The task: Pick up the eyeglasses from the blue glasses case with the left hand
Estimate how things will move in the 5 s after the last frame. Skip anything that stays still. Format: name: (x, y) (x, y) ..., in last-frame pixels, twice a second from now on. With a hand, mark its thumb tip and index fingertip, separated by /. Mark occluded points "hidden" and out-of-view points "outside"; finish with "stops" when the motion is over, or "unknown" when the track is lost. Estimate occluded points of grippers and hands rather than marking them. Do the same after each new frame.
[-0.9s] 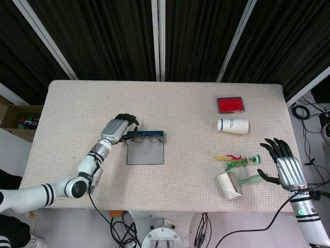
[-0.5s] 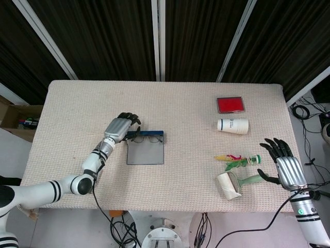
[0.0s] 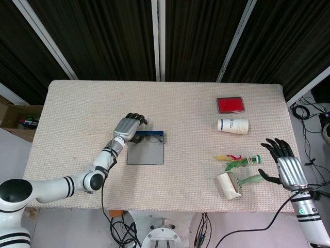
blue glasses case with grey lining: (145, 148) (145, 148) (145, 148) (145, 146) (145, 138) (143, 132) stops
left robot hand: (143, 136)/(147, 124) (144, 138)/(148, 129) (144, 137)/(148, 131) (144, 135)/(148, 129) (144, 126)/(147, 121) (141, 123)/(143, 118) (141, 134)/(144, 127) (140, 140)/(142, 134) (143, 140)/(144, 135) stops

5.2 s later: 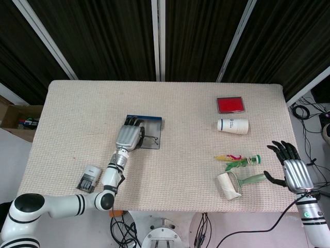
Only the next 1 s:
thin-framed eyeglasses: (143, 140) (154, 159) (170, 175)
left robot hand: (142, 138)/(143, 136) (154, 153)/(156, 149) (170, 171)/(173, 168)

